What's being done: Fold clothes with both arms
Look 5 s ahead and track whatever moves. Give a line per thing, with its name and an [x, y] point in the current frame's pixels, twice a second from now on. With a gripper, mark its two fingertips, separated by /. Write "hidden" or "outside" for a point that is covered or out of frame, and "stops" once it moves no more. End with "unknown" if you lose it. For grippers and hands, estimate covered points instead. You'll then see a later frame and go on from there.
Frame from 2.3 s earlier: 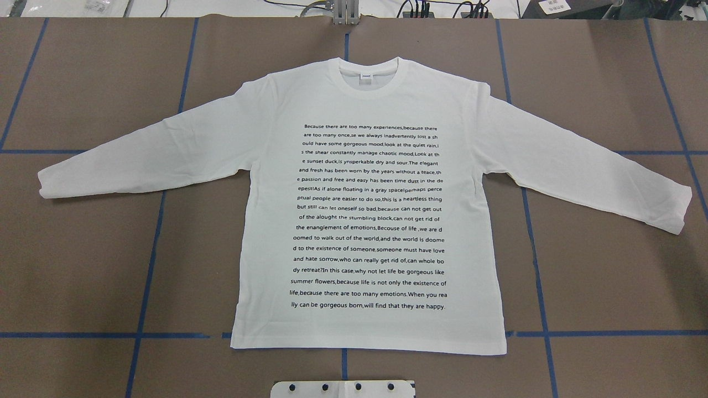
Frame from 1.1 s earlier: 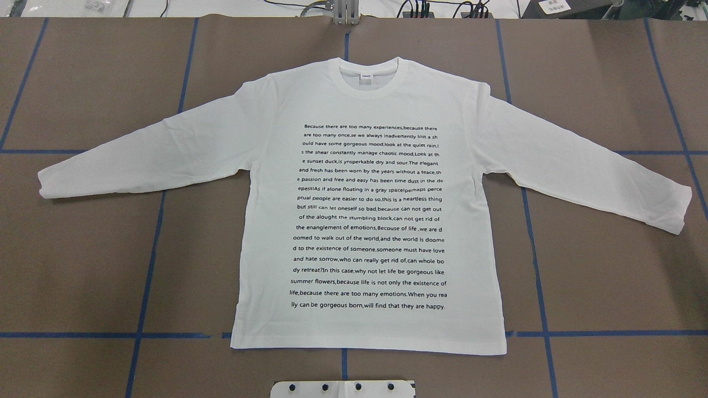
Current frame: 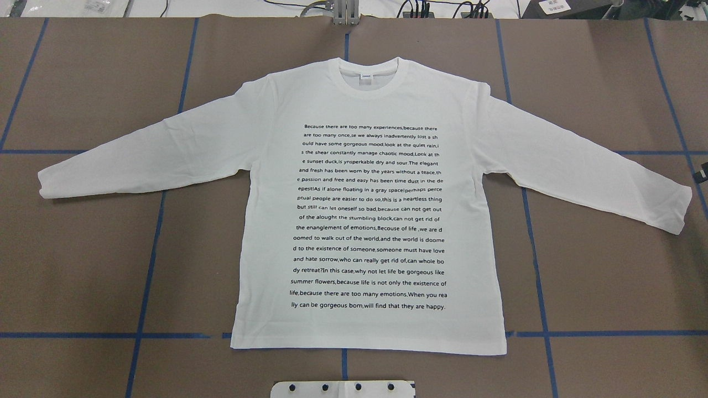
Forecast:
white long-sleeve printed shirt: [367, 201] [367, 201] [367, 201] [367, 201] [367, 201] [367, 201] [367, 201] [361, 201] [344, 201] [338, 202] [336, 203]
robot's right gripper: [696, 180]/outside [678, 185]/outside [668, 186]/[701, 186] [667, 186]/[695, 188] [679, 191]/[683, 192] [679, 188]/[680, 188] [669, 171]/[669, 171] [598, 114]/[598, 115] [446, 67]/[446, 67] [333, 89]/[333, 90] [293, 110]/[293, 110]

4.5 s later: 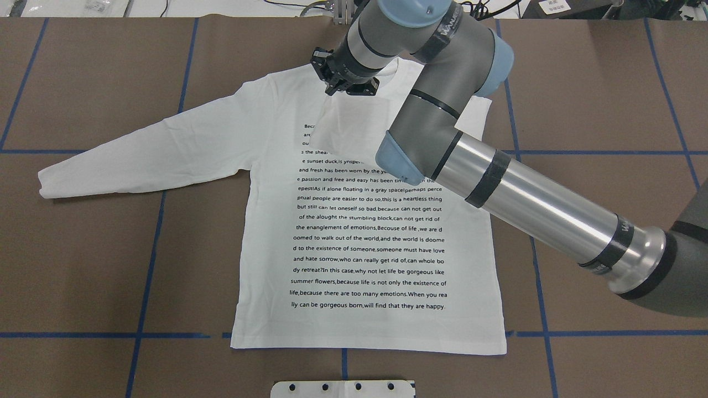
robot's left gripper: outside outside outside outside outside outside outside/[11, 151] [8, 144]/[43, 147] [14, 154]/[46, 155] [27, 165]/[54, 166] [32, 170]/[54, 170]
robot's right gripper: [328, 92]/[328, 92] [290, 111]/[290, 111] [272, 116]/[272, 116] [268, 116]/[268, 116] [235, 109]/[262, 122] [294, 98]/[331, 122] [441, 101]/[475, 122] [552, 110]/[586, 124] [573, 114]/[607, 127] stops

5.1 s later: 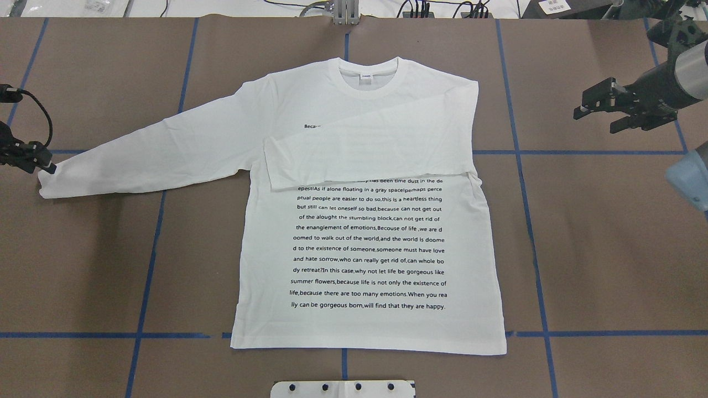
white long-sleeve printed shirt: [335, 203] [335, 203] [335, 203] [336, 203] [337, 203] [346, 205] [356, 207] [364, 210] [368, 212] stops
robot's left gripper: [34, 171]/[55, 171] [39, 174]/[56, 175] [43, 175]/[53, 175] [54, 171]/[54, 171] [92, 148]/[92, 148] [178, 116]/[179, 115] [293, 103]/[293, 103] [403, 116]/[403, 115] [448, 145]/[448, 144] [466, 168]/[467, 168] [468, 167]/[471, 166]
robot's right gripper: [575, 116]/[609, 129] [574, 115]/[608, 128] [574, 115]/[607, 128] [574, 115]/[607, 127] [581, 112]/[615, 125] [607, 107]/[644, 120] [620, 107]/[658, 119] [623, 103]/[661, 115] stops

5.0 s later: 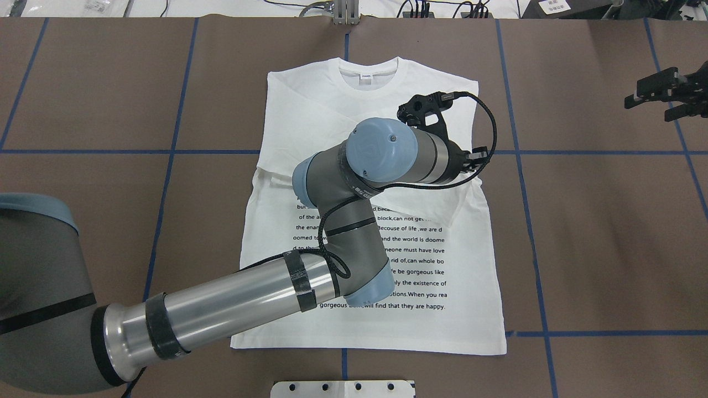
robot's left gripper: [468, 167]/[471, 167] [458, 158]/[487, 150] [404, 142]/[433, 132] [318, 157]/[347, 151] [287, 170]/[317, 164] [283, 171]/[314, 166] [282, 172]/[313, 166] [278, 174]/[308, 168] [277, 175]/[307, 169] [276, 181]/[306, 174] [246, 254]/[275, 244]
robot's right gripper: [627, 105]/[664, 116] [624, 104]/[662, 116] [590, 131]/[628, 150] [521, 196]/[556, 225] [489, 277]/[521, 310] [485, 317]/[516, 347] [483, 327]/[514, 356] [481, 336]/[509, 361] [488, 344]/[500, 355] [495, 348]/[496, 348] [490, 347]/[491, 347]

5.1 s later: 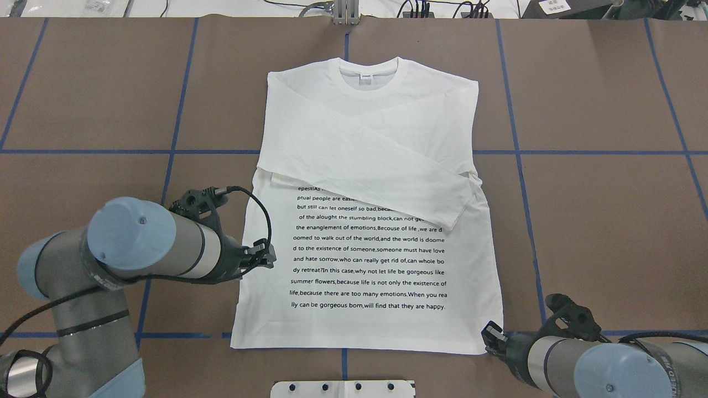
white long-sleeve printed shirt: [370, 212] [370, 212] [370, 212] [370, 212] [369, 213] [368, 214] [357, 232] [354, 232] [354, 204] [352, 174] [351, 160]
robot's left gripper: [243, 273]/[271, 262] [237, 323]/[263, 312] [230, 339]/[256, 328] [227, 344]/[252, 334] [234, 346]/[246, 342] [236, 349]/[236, 349] [222, 392]/[222, 392] [232, 362]/[232, 362] [242, 251]/[242, 251] [232, 152]/[232, 152] [234, 111]/[234, 111]
robot's right gripper: [490, 347]/[490, 347] [488, 346]/[489, 346] [488, 345]/[488, 346] [487, 345]/[487, 346] [487, 346]/[487, 346] [486, 349]/[486, 350] [480, 371]/[480, 372] [482, 330]/[483, 331] [480, 255]/[481, 255] [472, 167]/[473, 168] [455, 116]/[456, 117]

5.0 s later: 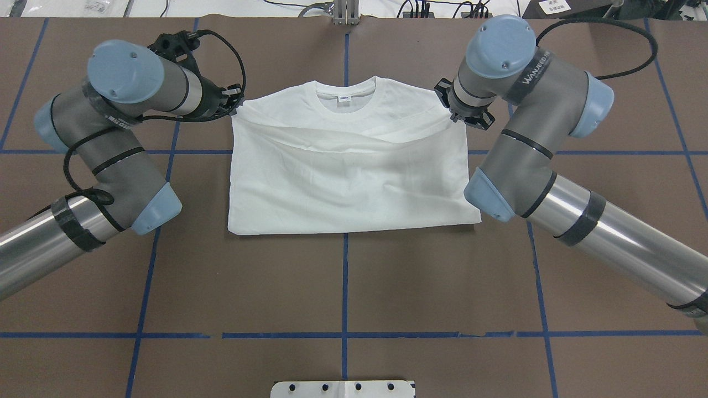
white long-sleeve printed shirt: [351, 160] [352, 154] [352, 150] [352, 149] [352, 149] [352, 149] [352, 149] [352, 149] [353, 150] [367, 164] [399, 198]
robot's left gripper: [233, 111]/[233, 111] [239, 98]/[239, 98] [241, 90]/[241, 90] [240, 90]/[243, 88] [230, 91]/[245, 86] [223, 95]/[243, 88] [219, 97]/[240, 90] [219, 97]/[240, 89] [219, 97]/[239, 90] [219, 97]/[240, 89] [230, 98]/[250, 90]
robot's right gripper: [456, 118]/[456, 118] [454, 95]/[455, 96] [456, 92]/[457, 92] [451, 87]/[459, 94] [453, 94]/[471, 109] [462, 163]/[483, 185] [458, 194]/[481, 218] [460, 189]/[481, 212] [462, 193]/[470, 204] [468, 201]/[468, 202] [507, 280]/[508, 280]

